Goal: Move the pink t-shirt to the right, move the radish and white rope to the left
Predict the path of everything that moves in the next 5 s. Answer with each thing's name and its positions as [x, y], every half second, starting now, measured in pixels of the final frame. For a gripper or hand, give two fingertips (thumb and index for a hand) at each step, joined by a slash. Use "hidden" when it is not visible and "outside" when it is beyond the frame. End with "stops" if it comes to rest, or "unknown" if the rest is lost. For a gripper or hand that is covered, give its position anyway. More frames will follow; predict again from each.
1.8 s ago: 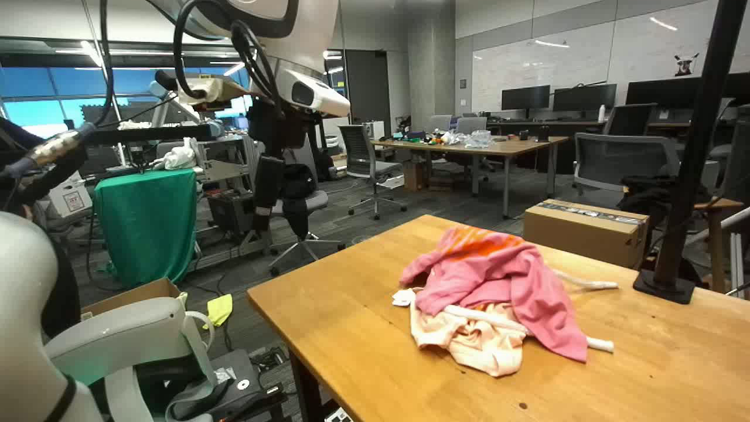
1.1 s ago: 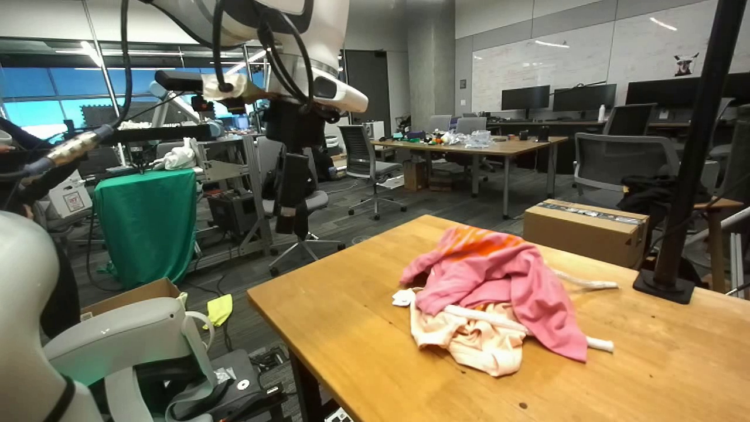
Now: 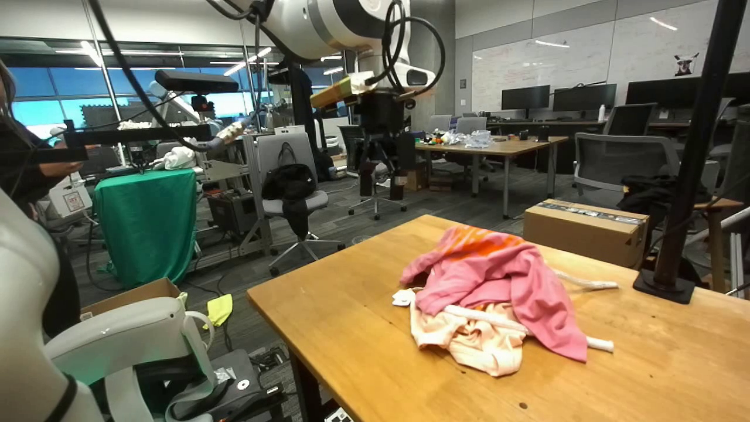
pink t-shirt: [497, 285] [497, 285] [497, 285] [497, 285] [500, 289] [505, 295] [510, 300] [509, 286] [508, 243] [517, 212] [572, 203]
white rope: [527, 307] [527, 307] [527, 307] [527, 307] [529, 309] [533, 312] stops
human hand: [70, 151]/[87, 157] [94, 160]/[115, 158] [92, 180]/[116, 179] [96, 193]/[123, 189] [91, 200]/[116, 198] [85, 202]/[109, 202] [77, 186]/[97, 187] [60, 156]/[76, 159] [43, 138]/[60, 141] [33, 138]/[52, 139] [21, 158]/[37, 161]
gripper: [395, 201]/[366, 197] [423, 201]/[390, 200] [453, 218]/[416, 217] [471, 237]/[431, 233] [487, 255]/[445, 250] [492, 267]/[458, 263] [476, 271]/[468, 270] [468, 252]/[465, 252] [473, 199]/[470, 200] [479, 172]/[476, 174] [513, 161]/[510, 163]

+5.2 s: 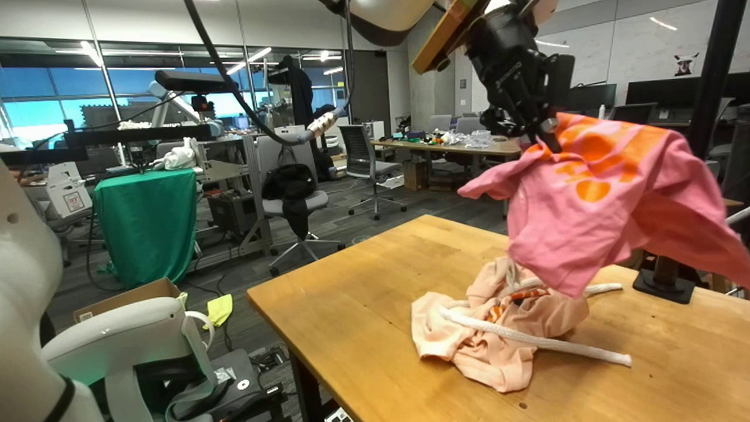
pink t-shirt: [609, 200] [700, 210] [724, 241] [719, 341] [709, 409] stops
red plush radish with green leaves: hidden [680, 205] hidden [729, 397] stops
human hand: [16, 171]/[30, 177] [32, 192]/[48, 200] outside outside outside outside outside outside [88, 250]/[101, 244] [91, 262]/[105, 255] [92, 270]/[110, 262]
gripper: [553, 154]/[548, 157] [703, 147]/[694, 151] outside outside outside outside outside/[667, 255] [707, 253]/[606, 255] [696, 290]/[601, 285] [703, 325]/[607, 312] [718, 341]/[623, 326]

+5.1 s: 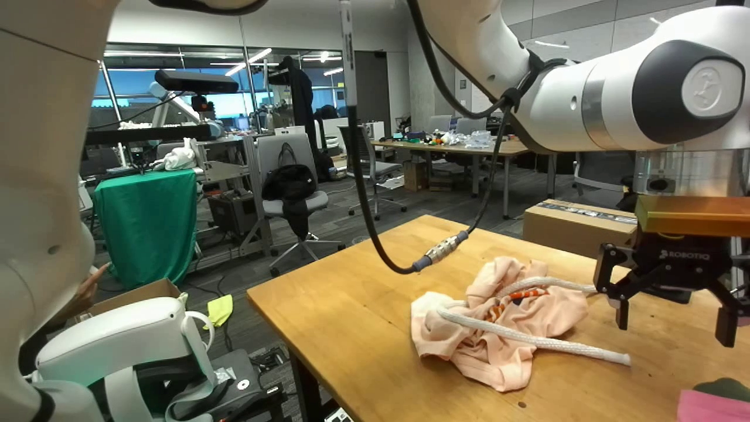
pink t-shirt: [709, 409] [709, 409] [709, 409] [709, 409] [709, 409] [710, 409] [712, 409] [711, 406] [704, 385] [699, 356] [707, 353]
human hand: [93, 271]/[110, 263] [88, 284]/[107, 276] [89, 290]/[109, 282] [90, 296]/[111, 287] [91, 301]/[114, 293] [88, 303]/[109, 295] [86, 304]/[105, 296] outside outside outside outside
gripper: [719, 343]/[624, 328] [734, 364]/[636, 346] outside/[658, 366] outside/[655, 379] outside/[658, 377] outside/[669, 389] outside/[698, 401] [744, 409]/[733, 407] [734, 366]/[726, 365] [719, 261]/[710, 260] outside

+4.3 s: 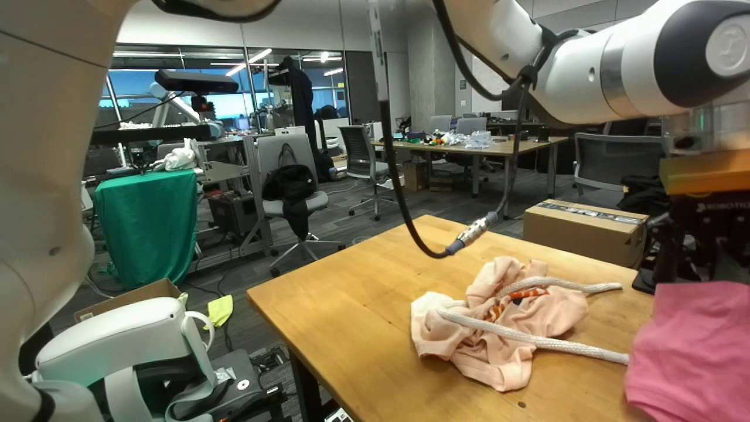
pink t-shirt: [696, 356] [704, 354] [713, 352] [721, 349] hidden hidden hidden hidden hidden hidden hidden
red plush radish with green leaves: hidden hidden hidden hidden hidden hidden hidden [691, 243] [560, 210] [484, 198] [455, 206]
human hand: outside outside outside outside outside outside outside [77, 173]/[94, 171] [94, 159]/[112, 155] [115, 156]/[136, 150] [123, 161]/[145, 157]
gripper: [723, 294]/[715, 294] outside/[746, 220] outside outside outside outside outside outside [588, 182]/[584, 183] [503, 176]/[499, 176] [465, 186]/[463, 186]

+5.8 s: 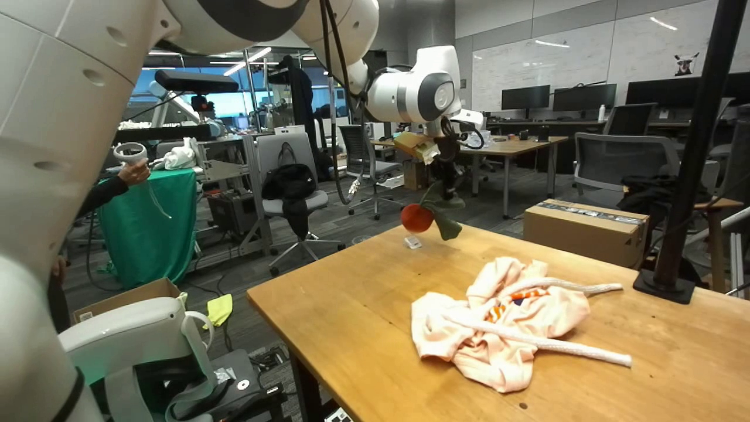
red plush radish with green leaves: [430, 216] [415, 227] [407, 234] [412, 235] [418, 235] stops
human hand: [124, 165]/[146, 162] [135, 168]/[159, 164] [138, 164]/[159, 161] [141, 162]/[160, 157] outside outside outside outside outside [35, 199]/[49, 200] [35, 199]/[56, 196]
gripper: [448, 199]/[447, 198] [428, 216]/[426, 215] [423, 224]/[421, 224] [426, 219]/[421, 217] [438, 216]/[417, 213] [465, 200]/[434, 202] [492, 210]/[460, 211] [481, 235]/[456, 231] [459, 256]/[444, 247] [446, 272]/[429, 259] [441, 282]/[412, 268]

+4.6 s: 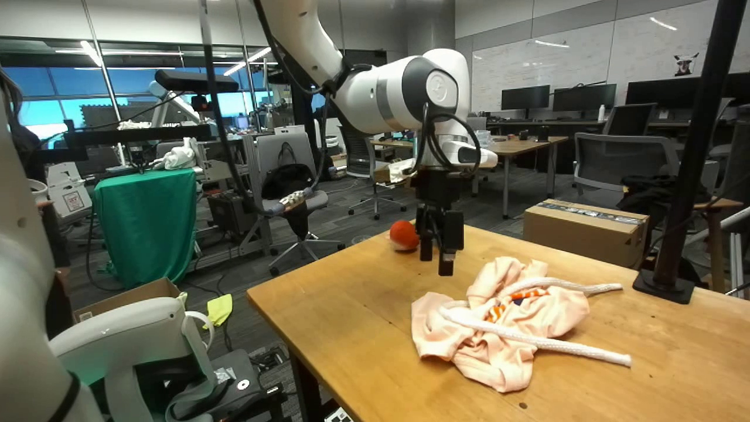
white rope: [533, 316] [533, 316] [533, 316] [533, 316] [533, 316] [533, 316] [533, 316] [533, 316] [538, 314] [548, 310] [555, 301]
peach t-shirt: [498, 322] [498, 322] [498, 322] [498, 322] [498, 322] [498, 322] [498, 322] [498, 322] [501, 321] [506, 317] [511, 312]
human hand: [35, 199]/[49, 200] [35, 200]/[57, 196] [36, 205]/[57, 200] [44, 207]/[70, 199] [49, 213]/[75, 208] [54, 216]/[81, 212] [58, 218]/[84, 214] [60, 221]/[84, 217] [56, 210]/[78, 206] [47, 188]/[69, 184] [39, 168]/[60, 165]
gripper: [445, 275]/[426, 261] [441, 282]/[408, 268] [443, 284]/[398, 273] [437, 297]/[388, 286] [446, 291]/[397, 284] [451, 301]/[402, 295] [462, 307]/[411, 301] [465, 311]/[423, 306] [452, 315]/[439, 314] [454, 307]/[449, 306] [475, 266]/[469, 267]

